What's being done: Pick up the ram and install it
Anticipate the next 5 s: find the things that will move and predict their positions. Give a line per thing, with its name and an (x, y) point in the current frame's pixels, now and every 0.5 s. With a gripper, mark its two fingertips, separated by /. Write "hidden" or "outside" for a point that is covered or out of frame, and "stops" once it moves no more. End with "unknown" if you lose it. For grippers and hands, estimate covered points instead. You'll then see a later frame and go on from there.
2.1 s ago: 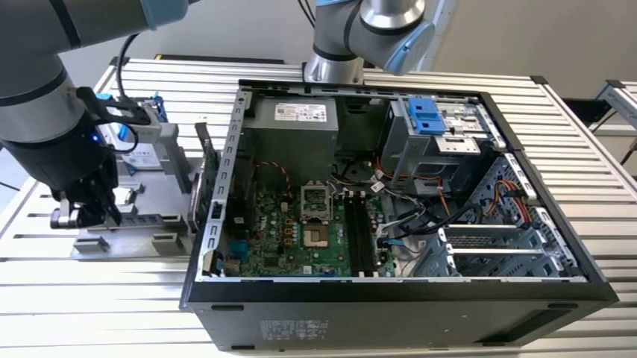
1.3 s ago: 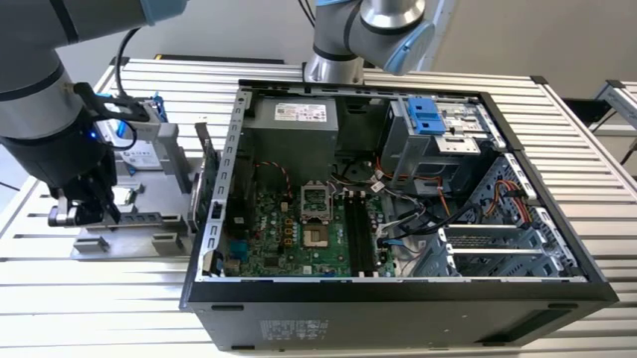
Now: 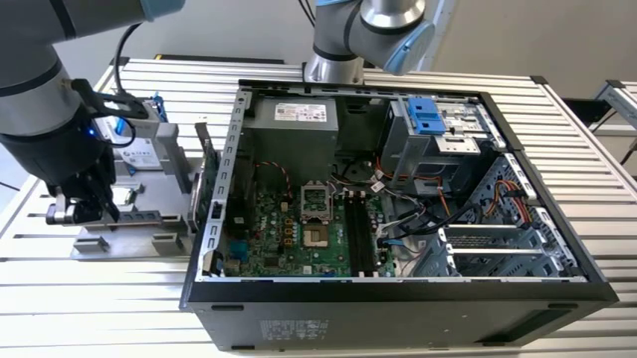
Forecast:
RAM stick: (110, 218) (110, 217) (109, 215) (109, 215) (108, 214) (108, 213) (106, 211) (105, 209) (104, 207) stops
gripper: (110, 219)/(110, 219) (110, 218)/(110, 218) (109, 217)/(109, 217) (108, 216)/(108, 216) (107, 215)/(107, 215) (106, 213)/(106, 213) (105, 212)/(105, 212) (104, 210)/(104, 210) (103, 209)/(103, 209) stops

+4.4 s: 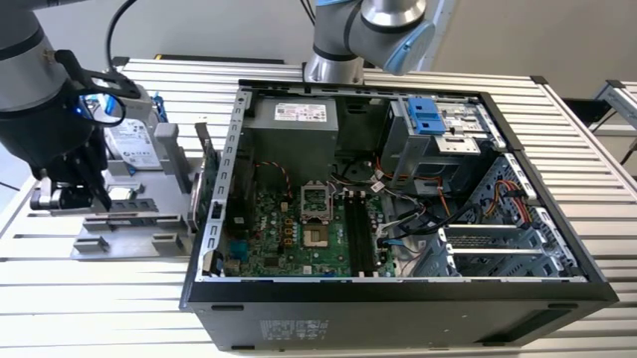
RAM stick: (102, 206) (101, 204) (99, 202) (98, 200) (97, 199) (96, 198) (95, 197) (94, 196) stops
gripper: (102, 207)/(102, 207) (101, 205)/(101, 205) (99, 203)/(99, 203) (98, 201)/(98, 201) (97, 200)/(97, 200) (96, 199)/(96, 199) (95, 198)/(95, 198) (95, 197)/(95, 197) stops

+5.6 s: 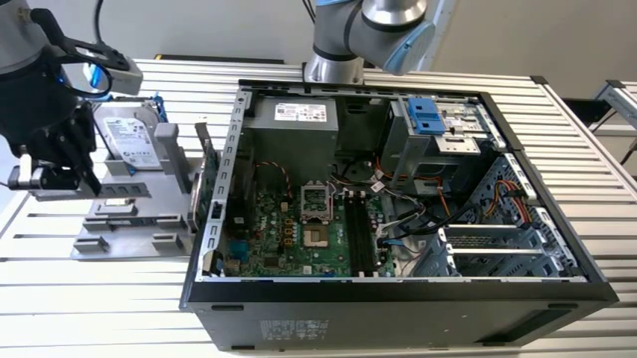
RAM stick: (90, 191) (89, 190) (88, 189) (87, 188) (85, 187) (84, 185) (81, 182) (79, 180) (77, 178) stops
gripper: (91, 192)/(91, 192) (90, 191)/(90, 191) (89, 189)/(89, 189) (88, 188)/(88, 188) (87, 187)/(87, 187) (86, 184)/(86, 184) (84, 182)/(84, 182) (82, 179)/(82, 179) (80, 177)/(80, 177) (79, 175)/(79, 175) (77, 173)/(77, 173)

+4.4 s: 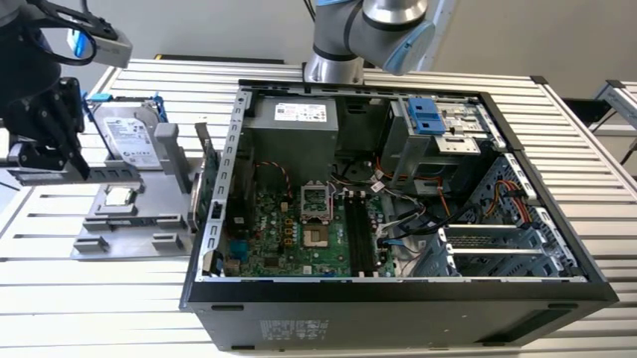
RAM stick: (76, 176) (75, 174) (74, 173) (73, 171) (72, 169) (71, 168) (70, 167) stops
gripper: (79, 175)/(79, 175) (78, 173)/(78, 173) (76, 172)/(76, 172) (75, 170)/(75, 170) (74, 169)/(74, 169) (74, 168)/(74, 168) (73, 167)/(73, 167) stops

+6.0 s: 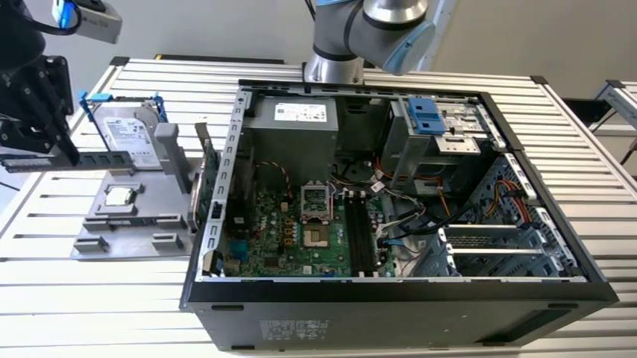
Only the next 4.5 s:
RAM stick: (65, 161) (63, 160) (61, 159) (61, 158) (62, 158) (65, 158) (70, 158) (76, 158) (81, 158) (85, 158)
gripper: (69, 161)/(69, 161) (68, 159)/(68, 159) (67, 158)/(67, 158) (66, 157)/(66, 157) (66, 157)/(66, 157) (71, 157)/(71, 157) (76, 158)/(76, 158) (82, 158)/(82, 158) (87, 158)/(87, 158) (93, 158)/(93, 158)

